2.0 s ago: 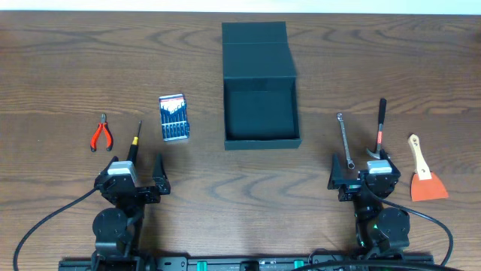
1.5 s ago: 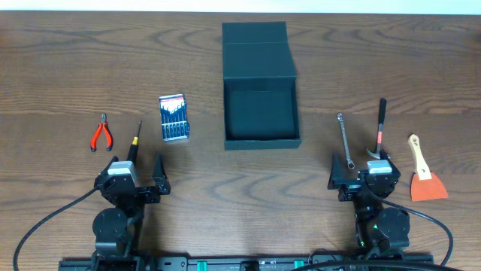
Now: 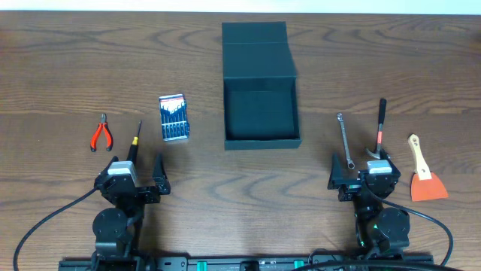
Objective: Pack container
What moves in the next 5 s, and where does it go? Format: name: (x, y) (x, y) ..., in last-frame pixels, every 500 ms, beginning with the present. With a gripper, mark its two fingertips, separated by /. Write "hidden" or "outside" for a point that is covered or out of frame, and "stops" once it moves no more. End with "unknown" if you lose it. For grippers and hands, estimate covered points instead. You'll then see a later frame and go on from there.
left gripper: (115, 157)/(159, 154) (115, 157)/(159, 154) (114, 162)/(158, 158) (112, 175)/(156, 169) (110, 187)/(155, 178) (111, 190)/(156, 182) (111, 190)/(156, 182) (110, 188)/(155, 180) stops
right gripper: (334, 154)/(383, 151) (334, 154)/(383, 151) (335, 159)/(384, 156) (337, 171)/(386, 170) (343, 172)/(392, 172) (363, 126)/(410, 128) (349, 115)/(389, 113) (337, 132)/(372, 128) (331, 140)/(364, 136) stops

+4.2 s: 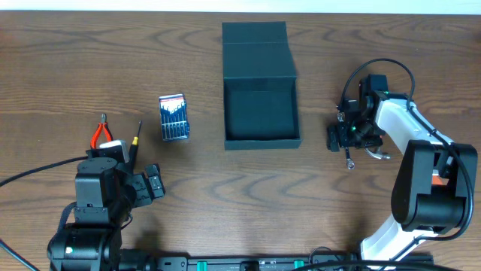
silver wrench: (345, 141) (345, 141) (345, 141) (345, 141) (345, 141) (346, 141) (350, 140) (352, 140) (356, 129) (333, 102) (289, 102)
right gripper: (331, 140)/(364, 136) (333, 140)/(362, 136) (334, 141)/(362, 137) (334, 137)/(361, 134) (337, 136)/(358, 133) (342, 135)/(355, 133) (346, 135)/(354, 134) (349, 135)/(354, 134) (352, 123)/(357, 122) (329, 100)/(335, 98) (287, 103)/(292, 99)

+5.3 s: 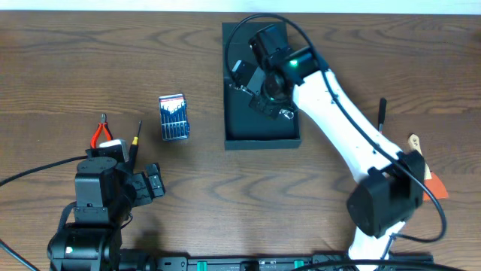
silver wrench: (262, 102) (259, 112) (256, 121) (255, 127) stops
right gripper: (262, 105)/(265, 100) (259, 116)/(262, 111) (267, 104)/(277, 96) (303, 82)/(329, 74) (366, 87)/(409, 86) (379, 113)/(420, 111) (371, 134)/(406, 126) (363, 154)/(392, 140) (367, 156)/(395, 144) (365, 155)/(392, 143) (364, 154)/(389, 141)

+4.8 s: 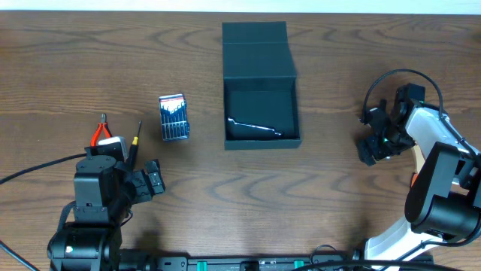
right gripper: (364, 154)/(389, 141) (364, 154)/(389, 141) (369, 151)/(385, 143) (375, 148)/(382, 144) (377, 147)/(382, 144) (377, 147)/(382, 144) (377, 147)/(382, 144) (377, 147)/(382, 144) (377, 148)/(382, 145) (377, 146)/(382, 143) (378, 137)/(384, 134)

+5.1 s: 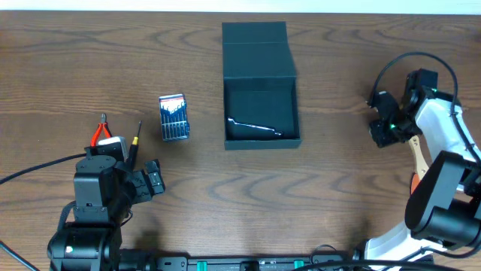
small claw hammer with black handle: hidden hidden hidden (298, 76) (273, 85) (256, 102) hidden hidden (256, 120) stops
right gripper: (379, 135)/(384, 132) (346, 125)/(352, 121) (314, 114)/(320, 110) (281, 106)/(287, 103) (250, 113)/(256, 110) (239, 125)/(245, 123) (236, 129)/(244, 126) (231, 129)/(247, 125) (241, 95)/(263, 87) (316, 105)/(347, 104) (392, 114)/(431, 120)

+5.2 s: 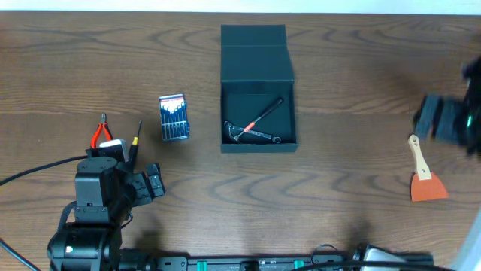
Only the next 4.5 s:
right gripper: (422, 118)/(464, 126) (391, 160)/(432, 163) (393, 151)/(428, 151) (399, 152)/(433, 150) (403, 153)/(434, 150) (400, 154)/(427, 152) (402, 153)/(425, 152) (407, 152)/(420, 151) stops

